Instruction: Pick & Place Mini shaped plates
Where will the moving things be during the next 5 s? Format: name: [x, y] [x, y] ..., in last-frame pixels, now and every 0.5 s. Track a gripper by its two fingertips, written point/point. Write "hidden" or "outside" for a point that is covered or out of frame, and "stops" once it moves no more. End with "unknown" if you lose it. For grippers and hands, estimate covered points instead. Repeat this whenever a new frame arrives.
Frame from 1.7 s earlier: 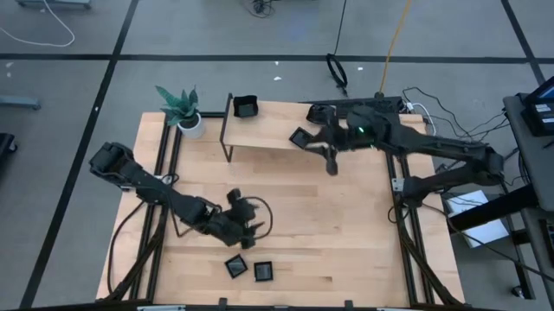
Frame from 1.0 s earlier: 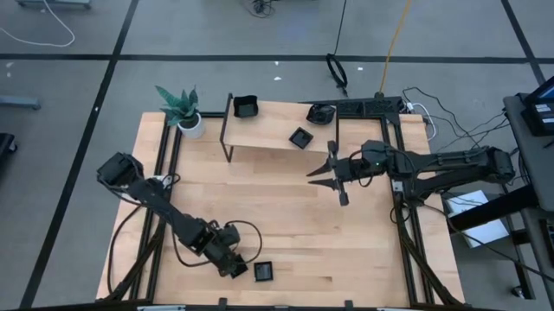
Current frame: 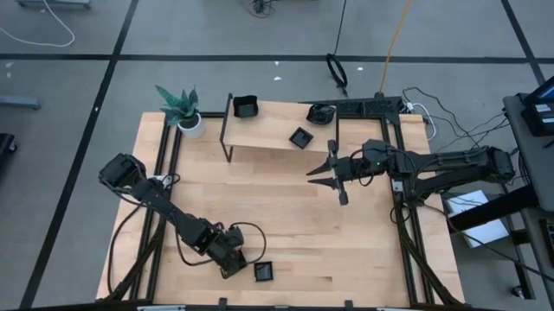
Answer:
small black square plate: [236, 263] [255, 219] [274, 175] [287, 154] [287, 154] [287, 153] [287, 155] [285, 158] [286, 151] [294, 125] [298, 132]
robot's left gripper: [234, 254]/[234, 255] [246, 239]/[246, 239] [266, 170]/[266, 171] [279, 149]/[279, 149] [279, 149]/[279, 150] [279, 150]/[279, 150] [279, 152]/[279, 153] [282, 161]/[286, 167] [266, 166]/[280, 185] [265, 183]/[275, 201] [269, 184]/[276, 200]
robot's right gripper: [308, 180]/[307, 175] [308, 180]/[307, 175] [306, 169]/[307, 164] [301, 161]/[304, 152] [295, 158]/[298, 151] [291, 161]/[293, 154] [292, 156]/[293, 152] [292, 155]/[292, 155] [292, 147]/[292, 147] [302, 119]/[302, 119] [307, 135]/[307, 135]

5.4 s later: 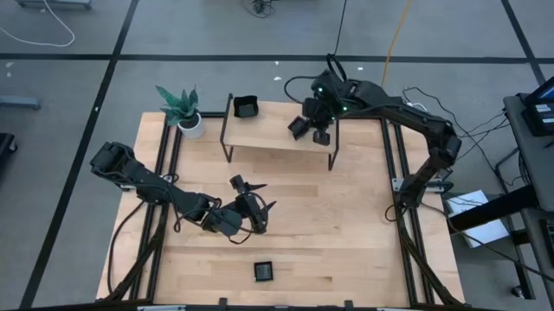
small black square plate: [298, 127] [299, 126] [298, 128] [294, 136] [297, 138] [296, 138] [298, 138] stops
robot's right gripper: [306, 127]/[306, 127] [306, 116]/[306, 116] [309, 121]/[309, 121] [307, 130]/[307, 130] [311, 126]/[311, 126] [311, 134]/[311, 134] [306, 132]/[306, 132] [313, 132]/[313, 131] [313, 133]/[313, 131] [312, 123]/[312, 113] [285, 116]/[287, 108]

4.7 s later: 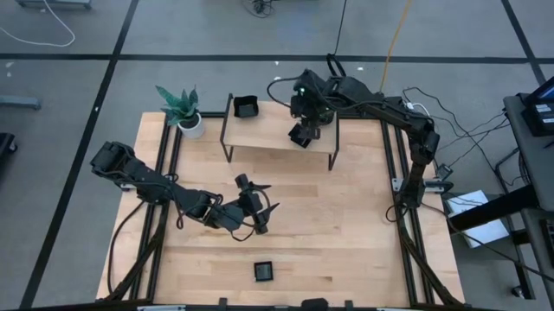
small black square plate: [301, 136] [304, 138] [311, 146] [310, 146] [310, 146] [310, 146] [310, 146] [310, 146] [309, 145] [307, 143] [307, 163]
small black square plate: [301, 136] [304, 138] [311, 146] [310, 146] [310, 146] [310, 146] [310, 146] [310, 146] [309, 145] [307, 143] [296, 157]
robot's right gripper: [302, 121]/[303, 111] [287, 124]/[288, 116] [292, 114]/[293, 105] [306, 136]/[305, 127] [300, 139]/[299, 131] [297, 141]/[296, 133] [303, 141]/[304, 132] [322, 168]/[322, 168] [316, 160]/[316, 160] [310, 154]/[310, 154] [304, 152]/[304, 152]

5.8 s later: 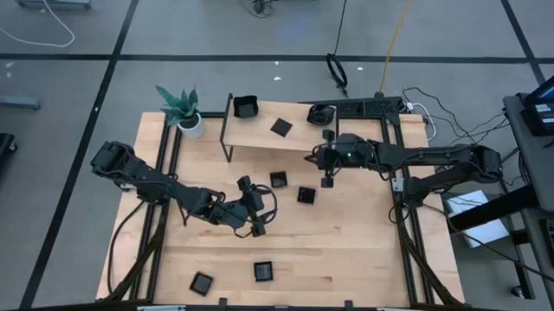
robot's right gripper: [304, 157]/[304, 157] [299, 159]/[300, 153] [279, 138]/[284, 122] [281, 128]/[287, 113] [280, 134]/[285, 119] [279, 135]/[283, 122] [278, 136]/[281, 124] [280, 122]/[284, 110] [279, 136]/[282, 121] [280, 139]/[283, 123] [281, 141]/[283, 127]

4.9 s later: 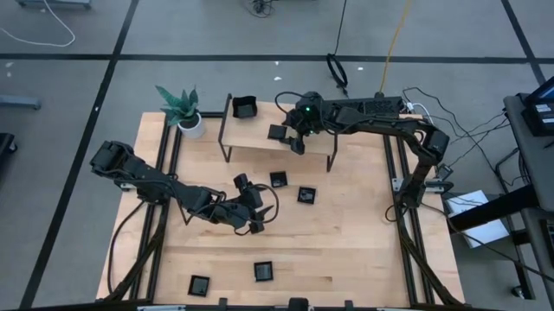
small black square plate: [277, 132] [278, 134] [278, 135] [279, 136] [280, 142] [269, 150] [259, 158] [250, 165] stops
small black square plate: [306, 195] [306, 195] [306, 195] [306, 195] [308, 196] [319, 200] [329, 205] [338, 208] stops
robot's left gripper: [268, 188]/[274, 205] [269, 189]/[274, 205] [269, 189]/[274, 205] [269, 189]/[274, 205] [270, 187]/[273, 204] [269, 167]/[274, 181] [270, 176]/[277, 192] [276, 192]/[282, 207] stops
robot's right gripper: [280, 141]/[283, 126] [282, 141]/[283, 130] [282, 141]/[283, 130] [282, 142]/[283, 130] [288, 147]/[287, 134] [298, 168]/[295, 153] [309, 192]/[305, 178] [336, 204]/[334, 191] [337, 207]/[336, 196] [337, 204]/[336, 198] [337, 202]/[337, 200]

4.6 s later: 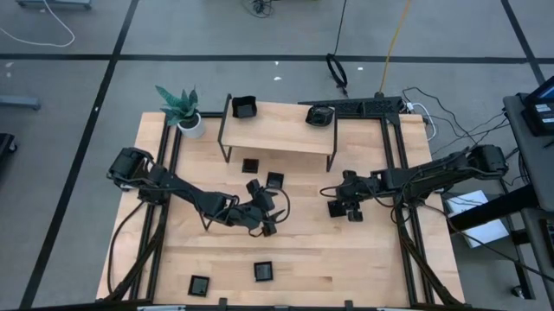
small black square plate: [338, 208] [335, 206] [323, 205] [305, 192] [288, 143] [289, 138] stops
robot's left gripper: [279, 194]/[285, 209] [279, 194]/[285, 209] [279, 194]/[285, 209] [274, 201]/[279, 217] [273, 205]/[278, 221] [273, 205]/[278, 221] [271, 207]/[275, 223] [248, 179]/[258, 191] [233, 182]/[234, 182] [234, 177]/[234, 177] [240, 165]/[240, 165]
robot's right gripper: [337, 204]/[337, 198] [336, 201]/[336, 201] [330, 200]/[330, 200] [309, 190]/[309, 190] [293, 133]/[293, 133] [293, 132]/[293, 132] [291, 137]/[292, 129] [311, 203]/[307, 194] [341, 213]/[338, 206] [350, 211]/[347, 205] [349, 211]/[347, 205]

